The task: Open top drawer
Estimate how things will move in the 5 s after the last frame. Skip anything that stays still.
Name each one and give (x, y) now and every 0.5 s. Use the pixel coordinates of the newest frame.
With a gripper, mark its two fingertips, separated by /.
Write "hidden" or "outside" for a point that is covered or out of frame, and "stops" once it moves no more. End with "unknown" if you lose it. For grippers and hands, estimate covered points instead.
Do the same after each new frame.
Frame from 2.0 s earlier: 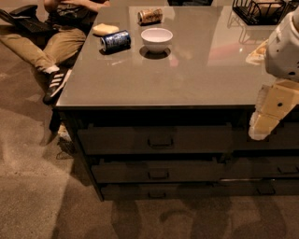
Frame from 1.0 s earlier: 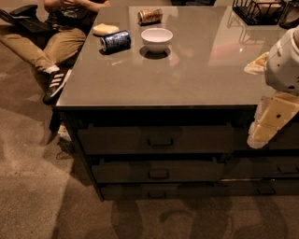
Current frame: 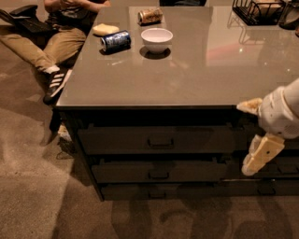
gray drawer with metal handle: (159, 138) (159, 138) (159, 138) (159, 138) (159, 138) (159, 138) (159, 138) (159, 141) (160, 146) (160, 148) (160, 152)
robot gripper: (237, 107)/(246, 174) (231, 112)/(240, 176) (220, 116)/(228, 176) (211, 117)/(218, 172) (205, 119)/(210, 170) (201, 121)/(203, 169) (199, 122)/(198, 165) (199, 127)/(196, 157) (198, 137)/(198, 152) (199, 140)/(199, 156) (200, 146)/(199, 162)

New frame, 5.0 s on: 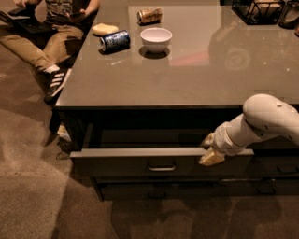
gray drawer with metal handle: (160, 152) (161, 154) (161, 154) (161, 153) (161, 153) (161, 153) (161, 153) (161, 153) (161, 158) (162, 168) (162, 169)
robot gripper: (200, 146)/(199, 162) (200, 149)/(200, 167) (199, 149)/(199, 167) (198, 147)/(198, 167) (197, 146)/(197, 167) (197, 141)/(197, 171) (199, 133)/(201, 184) (197, 143)/(196, 179) (196, 157)/(197, 175) (199, 176)/(200, 196) (199, 176)/(199, 197)

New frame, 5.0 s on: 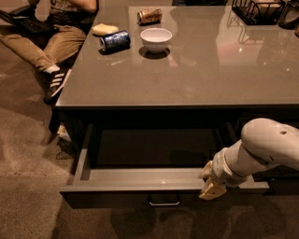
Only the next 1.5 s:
robot gripper: (199, 176)/(199, 197) (198, 175)/(198, 195) (199, 165)/(200, 205) (200, 156)/(202, 214)

